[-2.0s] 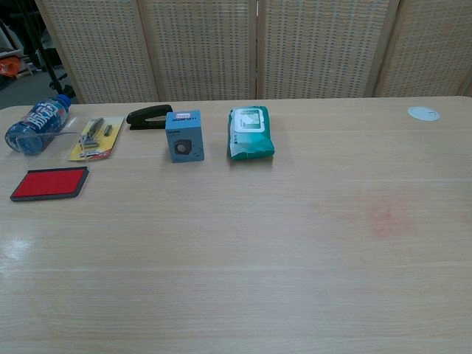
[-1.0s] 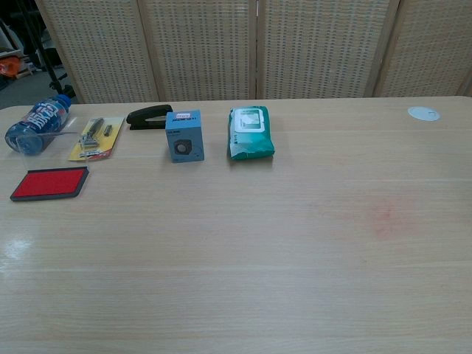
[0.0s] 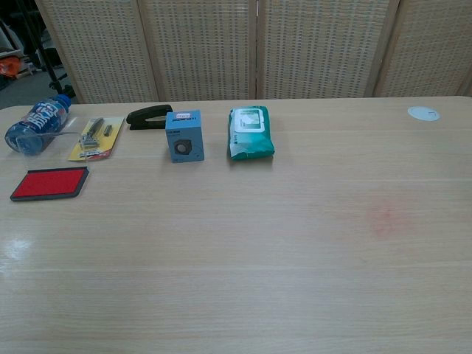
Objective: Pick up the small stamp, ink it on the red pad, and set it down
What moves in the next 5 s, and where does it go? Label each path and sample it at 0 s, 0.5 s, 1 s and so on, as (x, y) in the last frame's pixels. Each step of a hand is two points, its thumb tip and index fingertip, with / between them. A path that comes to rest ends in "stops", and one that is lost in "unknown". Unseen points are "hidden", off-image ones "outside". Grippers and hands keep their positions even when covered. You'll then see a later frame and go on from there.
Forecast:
small white and red stamp: hidden hidden hidden hidden hidden hidden hidden hidden hidden (13, 153) (24, 159)
robot hand: outside outside outside outside outside outside outside outside outside (0, 146)/(7, 136) (10, 152)/(17, 144)

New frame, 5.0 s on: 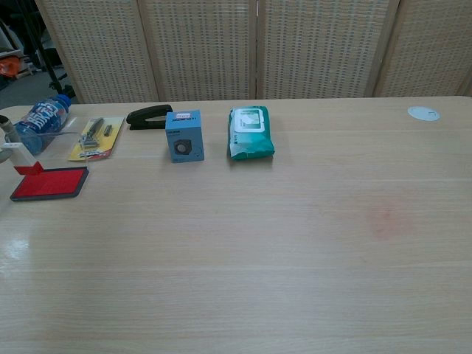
small white and red stamp: (24, 159) (35, 170) (41, 173) (40, 173) (40, 173) (41, 173) (36, 172) (28, 168) (9, 185) (14, 209) (14, 215)
robot hand: (10, 152)/(17, 144) (24, 162)/(29, 153) (31, 167)/(37, 156) (32, 169)/(37, 158) (33, 171)/(37, 159) (35, 171)/(38, 159) (30, 169)/(33, 157) (20, 164)/(25, 151) (0, 178)/(7, 167) (4, 205)/(13, 192) (4, 211)/(14, 198)

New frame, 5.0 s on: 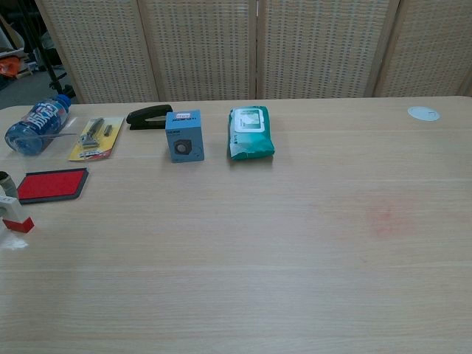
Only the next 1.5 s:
robot hand: (4, 211)/(14, 198) (5, 217)/(12, 201) (2, 226)/(7, 195) (0, 219)/(2, 168)

